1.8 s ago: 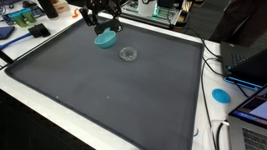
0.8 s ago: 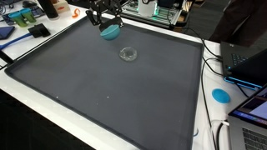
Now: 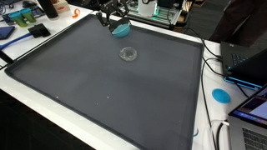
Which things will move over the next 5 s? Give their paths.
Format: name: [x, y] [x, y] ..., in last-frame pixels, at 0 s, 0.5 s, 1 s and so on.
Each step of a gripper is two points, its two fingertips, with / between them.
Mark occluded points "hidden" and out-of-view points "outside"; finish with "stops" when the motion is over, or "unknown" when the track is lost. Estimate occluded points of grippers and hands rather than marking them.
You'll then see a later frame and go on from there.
teal measuring cup: [121, 30] [125, 28] [129, 26] [132, 30] [134, 33] [138, 34] [141, 35] [144, 35] [145, 35] [143, 35] [141, 36]
gripper: [117, 32]/[126, 26] [120, 30]/[129, 25] [122, 28]/[131, 23] [124, 28]/[133, 24] [126, 28]/[136, 24] [130, 26]/[141, 24] [134, 24]/[145, 25] [137, 22]/[149, 23] [138, 20]/[150, 22] [136, 21]/[149, 23] [134, 20]/[147, 23]

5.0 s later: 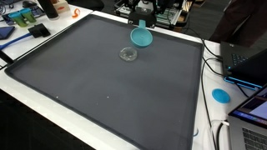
teal measuring cup: [141, 36] [141, 36] [141, 36] [137, 40] [131, 40] [129, 40] [128, 41] [129, 42] [129, 43] stops
gripper: [134, 20]/[147, 23] [134, 20]/[147, 23] [134, 21]/[147, 23] [135, 26]/[147, 28] [131, 26]/[141, 29] [129, 28]/[138, 30] [127, 29]/[136, 31] [126, 31]/[135, 31] [126, 33]/[135, 33] stops

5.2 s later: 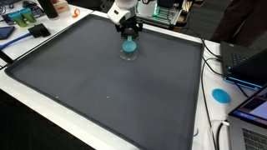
gripper: [125, 35]/[134, 35] [125, 35]/[134, 34] [125, 36]/[134, 35] [125, 36]/[133, 35] [124, 36]/[133, 35] [124, 36]/[133, 36] [124, 37]/[133, 36] [124, 36]/[132, 36] [123, 36]/[132, 35] [122, 33]/[131, 33] [121, 29]/[131, 29]

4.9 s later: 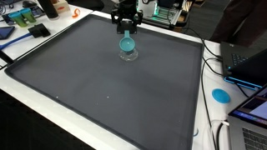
teal measuring cup: [127, 43] [131, 40] [138, 41] [144, 45] [146, 52] [146, 56] [145, 59] [144, 62] [138, 63] [131, 63] [123, 63]
gripper: [121, 30]/[131, 30] [124, 26]/[134, 27] [132, 25]/[143, 27] [137, 29]/[149, 32] [140, 35]/[151, 39] [141, 37]/[152, 42] [142, 40]/[152, 44] [140, 42]/[151, 47] [135, 43]/[147, 48] [128, 43]/[141, 47] [120, 42]/[133, 45]

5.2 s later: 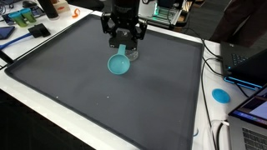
teal measuring cup: [119, 63] [112, 62] [108, 62] [105, 57] [106, 50] [111, 45] [113, 41] [118, 40] [125, 40] [132, 42] [139, 44]
gripper: [116, 42]/[130, 45] [111, 43]/[124, 44] [107, 44]/[120, 44] [105, 42]/[117, 41] [107, 39]/[118, 37] [110, 38]/[121, 35] [112, 36]/[123, 33] [116, 35]/[125, 31] [121, 37]/[131, 33] [127, 39]/[137, 36] [133, 40]/[143, 37]

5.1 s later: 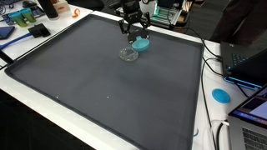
teal measuring cup: [141, 45] [141, 46] [142, 47] [137, 45] [137, 39] [138, 33] [138, 28] [136, 24] [135, 21] [134, 22] [133, 22]
gripper: [134, 41]/[144, 38] [137, 40]/[147, 39] [138, 40]/[148, 40] [132, 37]/[143, 37] [132, 28]/[144, 29] [129, 22]/[141, 22] [121, 17]/[133, 15] [116, 16]/[126, 12] [113, 13]/[123, 10] [112, 12]/[123, 9] [111, 20]/[121, 16]

